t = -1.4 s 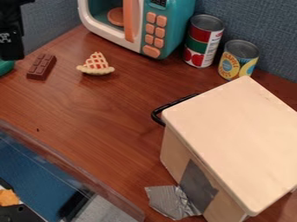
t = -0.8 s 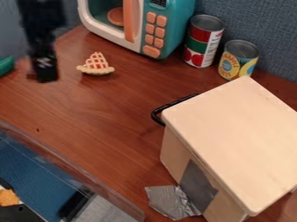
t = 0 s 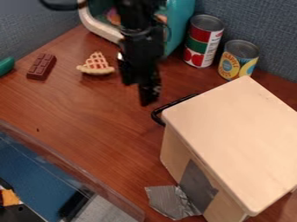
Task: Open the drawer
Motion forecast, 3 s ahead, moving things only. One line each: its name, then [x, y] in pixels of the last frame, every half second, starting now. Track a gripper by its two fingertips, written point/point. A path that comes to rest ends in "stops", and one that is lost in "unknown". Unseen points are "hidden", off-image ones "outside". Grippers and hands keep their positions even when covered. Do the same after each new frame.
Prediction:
wooden drawer with red front: [231, 151] [231, 151] [231, 151] [229, 149] [219, 138] [201, 119] [194, 113]
black robot gripper: [148, 103]/[129, 83] [174, 109]/[153, 89] [176, 118]/[158, 102] [171, 120]/[158, 108] [160, 109]/[151, 101] [142, 91]/[133, 84] [135, 86]/[127, 78]

